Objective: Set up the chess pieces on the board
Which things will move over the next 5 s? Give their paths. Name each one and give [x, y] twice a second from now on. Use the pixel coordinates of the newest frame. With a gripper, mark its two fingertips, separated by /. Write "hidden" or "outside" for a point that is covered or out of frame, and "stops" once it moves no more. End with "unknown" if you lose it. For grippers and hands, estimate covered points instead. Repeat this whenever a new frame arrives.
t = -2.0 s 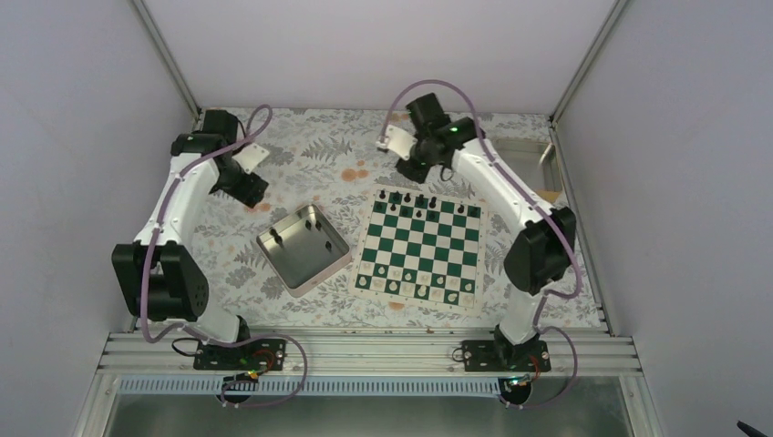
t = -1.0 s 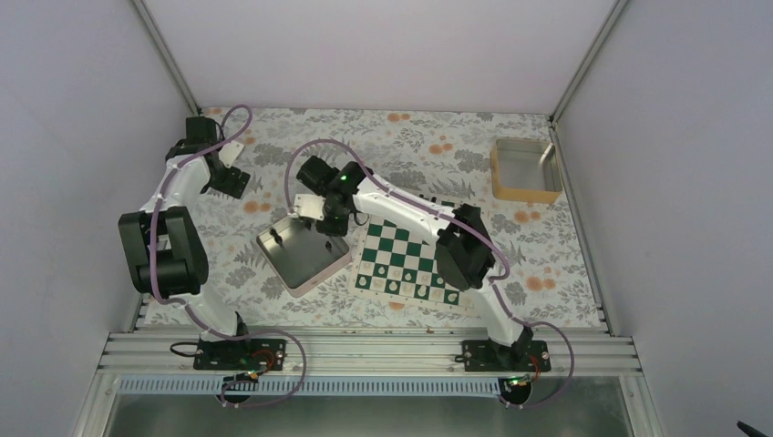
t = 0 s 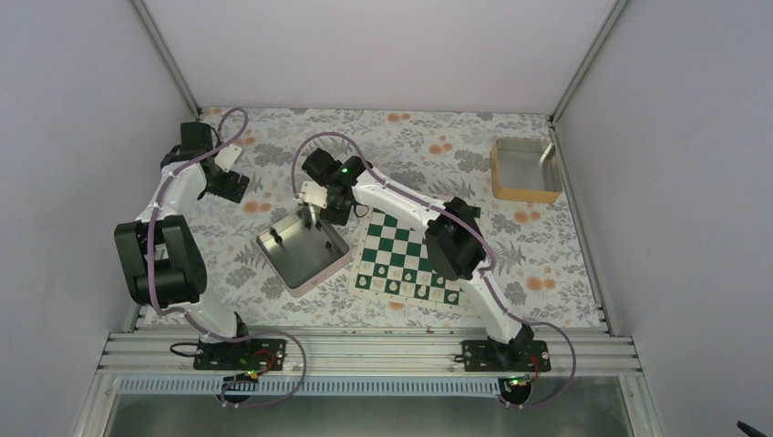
tall black chess piece: [277, 237] [277, 237] [278, 245] [277, 251] [273, 259] [272, 262] [272, 262] [272, 262] hidden hidden hidden
black chess pawn: [308, 225] [308, 225] hidden hidden [292, 235] [292, 235] [292, 235] hidden hidden hidden hidden
black chess pawn: [318, 226] [318, 226] [318, 227] [314, 228] [306, 231] [302, 232] [302, 232] hidden hidden hidden hidden
robot's right gripper: [332, 220]/[336, 207] [327, 222]/[331, 211] [328, 224]/[330, 218] [325, 221]/[327, 217] [315, 224]/[316, 220] [307, 228]/[310, 213] [288, 223]/[290, 209] [277, 256]/[277, 245] [276, 264]/[276, 254] stops

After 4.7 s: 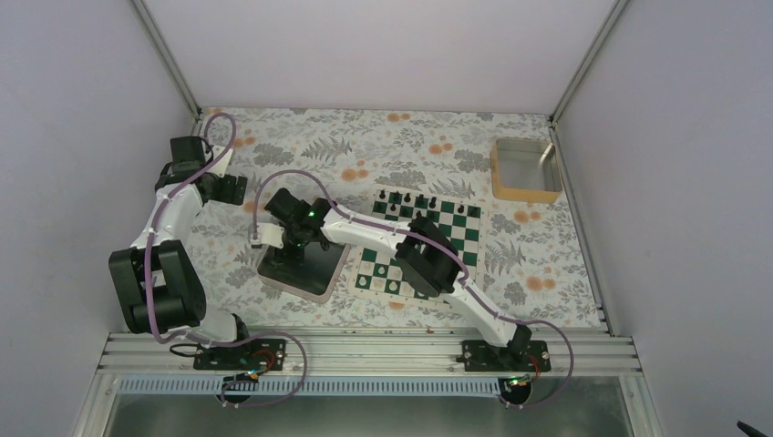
robot's right gripper: [275, 263]/[276, 253] [273, 262]/[274, 253] [271, 265]/[272, 258] [271, 263]/[271, 260] [281, 241]/[281, 238] [355, 174]/[356, 172] [426, 178]/[427, 177] [451, 191]/[453, 190] [448, 195]/[450, 194] stops

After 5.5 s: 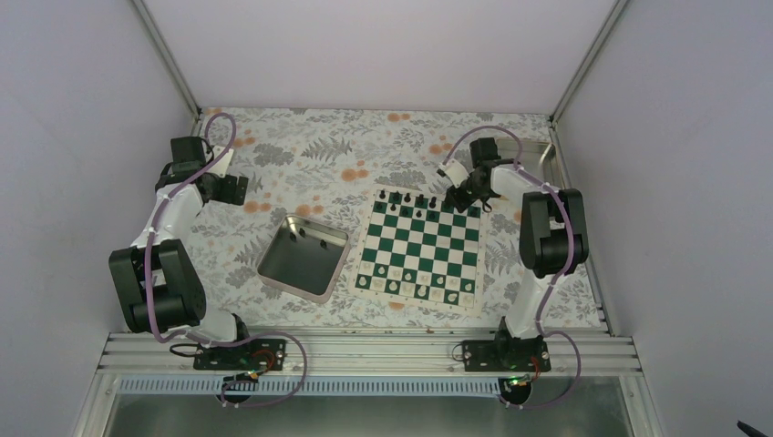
robot's right gripper: [448, 201]/[449, 200] [447, 201]/[449, 199] [447, 201]/[449, 199] [447, 201]/[450, 199] [447, 201]/[449, 200] [449, 201]/[451, 200] [450, 201]/[452, 200] [449, 202]/[452, 200] [449, 203]/[453, 200] [422, 182]/[428, 175] [326, 211]/[328, 202]

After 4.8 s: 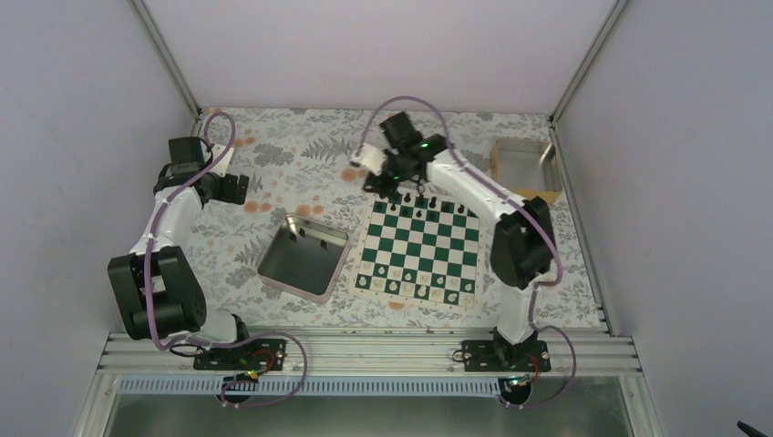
robot's right gripper: [364, 190]/[368, 182] [304, 232]/[306, 222] [288, 236]/[290, 227] [288, 236]/[289, 227] [289, 237]/[290, 229] [291, 237]/[292, 232] [291, 236]/[291, 234] [311, 206]/[311, 204] [409, 202]/[410, 200] [437, 210]/[438, 209] [444, 211]/[444, 210]

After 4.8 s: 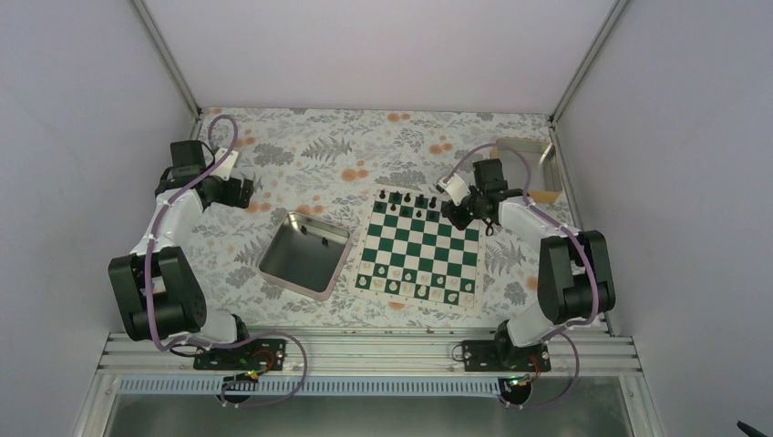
robot's right gripper: [443, 211]/[444, 210] [444, 212]/[445, 211] [443, 215]/[444, 214] [443, 217]/[444, 216] [442, 216]/[444, 215] [441, 216]/[444, 213] [443, 211]/[447, 207] [384, 184]/[387, 178] [315, 232]/[316, 225] [303, 235]/[304, 228] [300, 234]/[301, 225]

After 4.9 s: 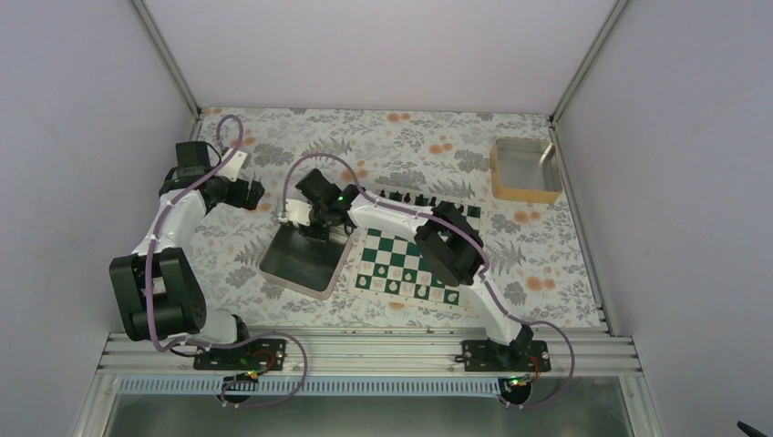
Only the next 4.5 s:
robot's right gripper: [301, 233]/[302, 225] [299, 235]/[300, 226] [301, 237]/[302, 230] [305, 242]/[306, 231] [322, 242]/[323, 229] [323, 243]/[324, 230] [324, 244]/[325, 233] [325, 241]/[325, 237] [327, 224]/[328, 220] [418, 199]/[419, 196]

